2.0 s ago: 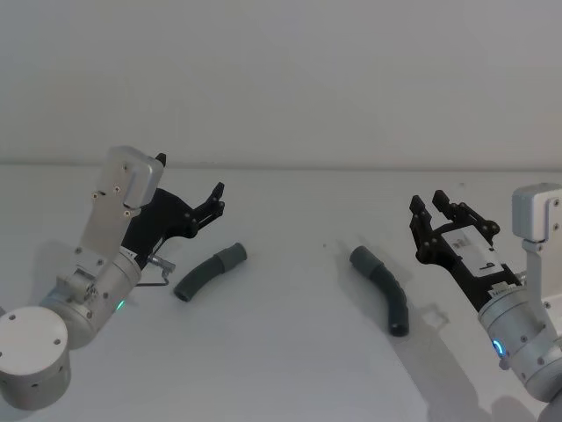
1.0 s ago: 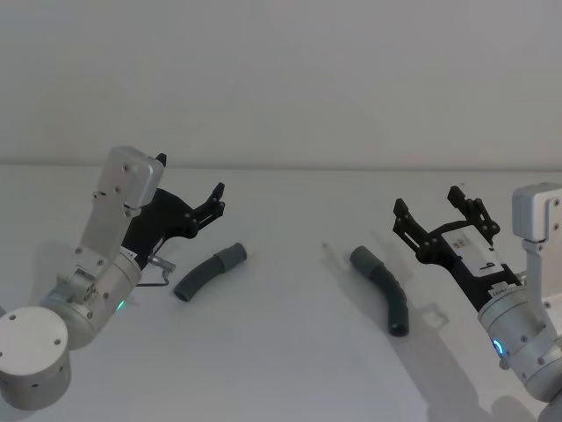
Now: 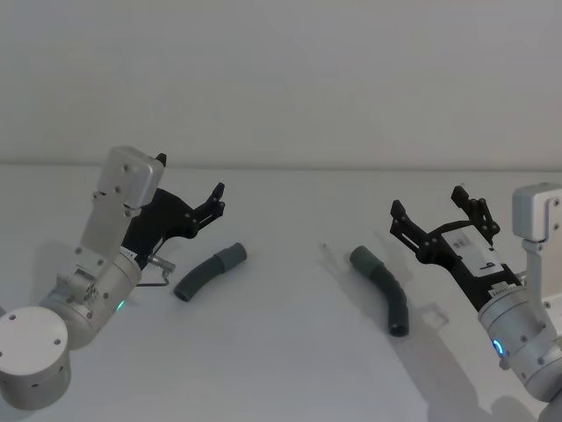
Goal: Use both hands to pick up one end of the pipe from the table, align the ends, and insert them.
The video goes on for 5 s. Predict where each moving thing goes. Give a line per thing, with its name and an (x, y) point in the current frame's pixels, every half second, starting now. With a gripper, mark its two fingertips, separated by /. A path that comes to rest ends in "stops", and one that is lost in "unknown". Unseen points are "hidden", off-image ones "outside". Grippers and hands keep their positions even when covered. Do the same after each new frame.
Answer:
robot's left gripper: (184, 156)/(238, 187) (188, 161)/(239, 197) (189, 183)/(232, 226) (192, 200)/(232, 243) (204, 216)/(241, 259) (213, 226)/(248, 267) (220, 231)/(255, 271) (219, 238)/(254, 276) (219, 242)/(254, 279) (225, 249)/(248, 273) (230, 255)/(242, 268)

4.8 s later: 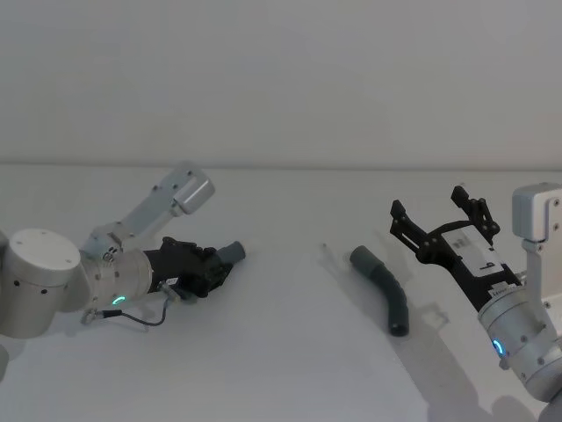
robot's right gripper: (402, 216)/(460, 202) (397, 219)/(454, 203) (381, 235)/(431, 215) (369, 266)/(415, 244) (373, 278)/(417, 256) (375, 288)/(418, 264) (374, 299)/(416, 275) (374, 303)/(415, 279) (373, 305)/(413, 281) (377, 303)/(407, 285) (387, 297)/(399, 290)

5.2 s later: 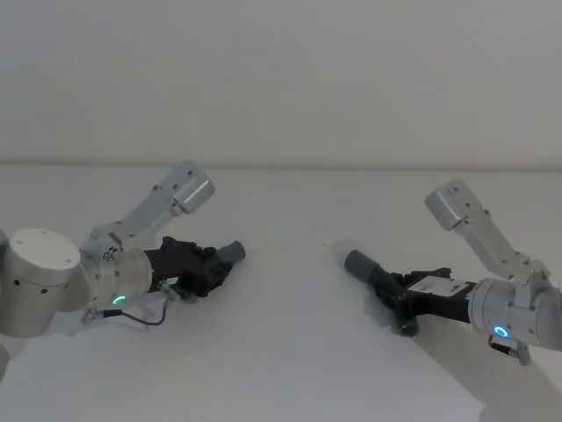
gray corrugated pipe with narrow end: (210, 269) (210, 269) (219, 246) (226, 228) (226, 230) (228, 237) (236, 246) (242, 255) (246, 260) (248, 263) (249, 263)
gray corrugated pipe with wide end: (385, 288) (383, 286) (371, 260) (362, 243) (365, 259) (376, 275) (379, 280) (382, 282) (381, 279) (376, 276) (372, 274)
robot's left gripper: (229, 255)/(242, 268) (230, 255)/(242, 268) (238, 231)/(251, 245) (253, 213)/(263, 230) (253, 219)/(261, 238) (256, 227)/(260, 247) (267, 239)/(270, 262) (272, 248)/(275, 271) (277, 254)/(279, 277) (278, 257)/(280, 279) (281, 260)/(282, 282)
robot's right gripper: (387, 297)/(399, 290) (386, 296)/(397, 289) (371, 268)/(382, 260) (361, 249)/(370, 238) (367, 269)/(373, 255) (377, 283)/(382, 268) (380, 289)/(384, 273) (382, 291)/(386, 275) (381, 288)/(386, 272) (377, 285)/(381, 270) (372, 282)/(376, 267)

